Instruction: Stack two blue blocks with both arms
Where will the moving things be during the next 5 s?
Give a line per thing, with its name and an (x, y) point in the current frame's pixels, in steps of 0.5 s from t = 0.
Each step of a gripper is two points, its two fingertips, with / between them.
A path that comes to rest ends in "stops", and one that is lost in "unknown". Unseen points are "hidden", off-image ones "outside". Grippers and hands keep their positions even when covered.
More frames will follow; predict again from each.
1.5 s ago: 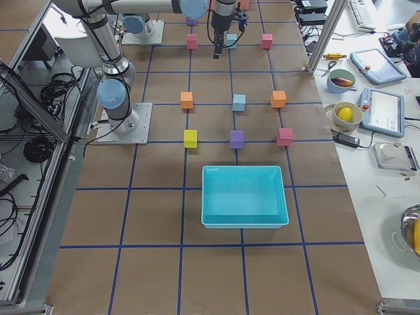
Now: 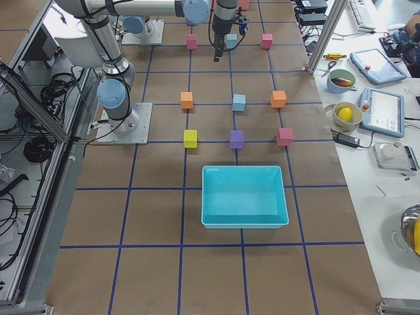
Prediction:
light blue block: (239, 102) (239, 102) (239, 102) (239, 102) (239, 102) (239, 102) (238, 102) (234, 82) (229, 76) (224, 72) (219, 68)
robot's left gripper: outside (231, 6)/(233, 14) (234, 23)/(236, 31) (232, 30)/(234, 38) (232, 33)/(234, 41) (231, 35)/(233, 43) (232, 36)/(233, 44) (233, 38)/(234, 43) (237, 31)/(238, 35) (238, 20)/(239, 24) (238, 17)/(239, 22)
robot's right gripper: (216, 47)/(216, 61) (216, 50)/(217, 64) (230, 61)/(231, 74) (243, 79)/(245, 91) (243, 89)/(244, 101) (241, 93)/(242, 106) (240, 96)/(241, 104) (238, 78)/(238, 86) (226, 61)/(225, 68) (218, 60)/(218, 66) (219, 62)/(219, 68)

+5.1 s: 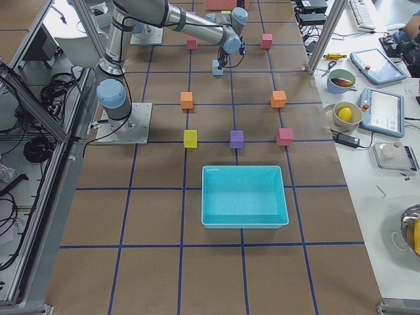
light blue block: hidden hidden hidden hidden (219, 38) (219, 45) (218, 53) (218, 58) stops
robot's left gripper: (238, 17)/(239, 21) (236, 14)/(237, 19) (235, 12)/(236, 17) (232, 17)/(233, 21) (222, 33)/(223, 38) (219, 45)/(220, 51) (220, 52)/(221, 58) (219, 56)/(219, 62) (222, 53)/(224, 61) (227, 37)/(229, 46) (231, 6)/(232, 14)
robot's right gripper: (219, 63)/(219, 69) (220, 62)/(220, 70) (227, 54)/(226, 65) (234, 54)/(235, 66) (229, 56)/(231, 69) (217, 53)/(219, 66) (219, 49)/(221, 62) stops

